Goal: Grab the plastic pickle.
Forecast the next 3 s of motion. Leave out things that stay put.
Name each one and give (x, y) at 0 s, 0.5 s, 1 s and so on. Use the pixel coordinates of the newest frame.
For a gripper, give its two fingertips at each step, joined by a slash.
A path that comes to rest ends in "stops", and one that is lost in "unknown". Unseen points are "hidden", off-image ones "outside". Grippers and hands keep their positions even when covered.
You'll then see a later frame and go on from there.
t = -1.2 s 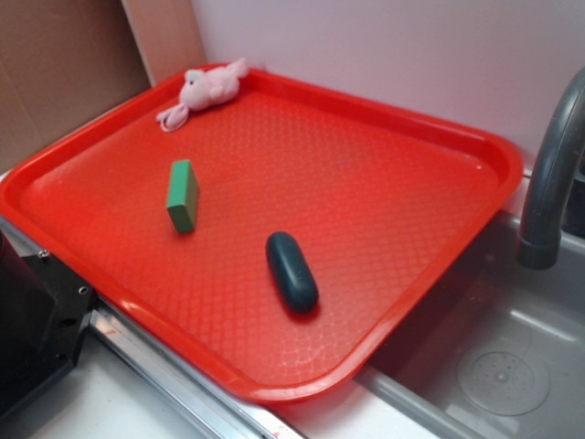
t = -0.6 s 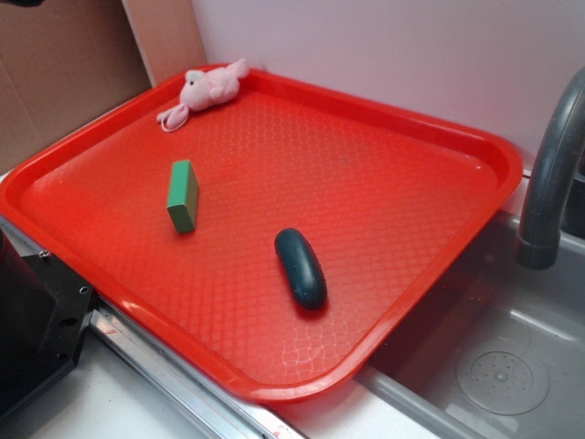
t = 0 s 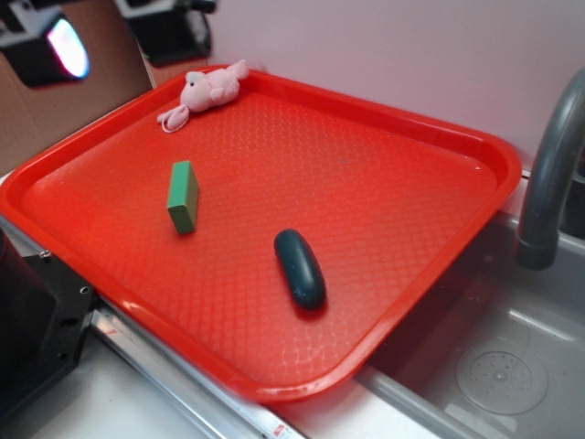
dark green plastic pickle: (300, 269) (293, 272) (298, 270) (313, 267) (325, 265) (252, 155) (165, 28)
black robot gripper: (69, 80)/(166, 63) (187, 184)/(284, 157) (242, 260)/(330, 248) (280, 290)/(358, 284) (299, 288)/(357, 284) (226, 167)/(277, 181) (138, 36)/(188, 51)

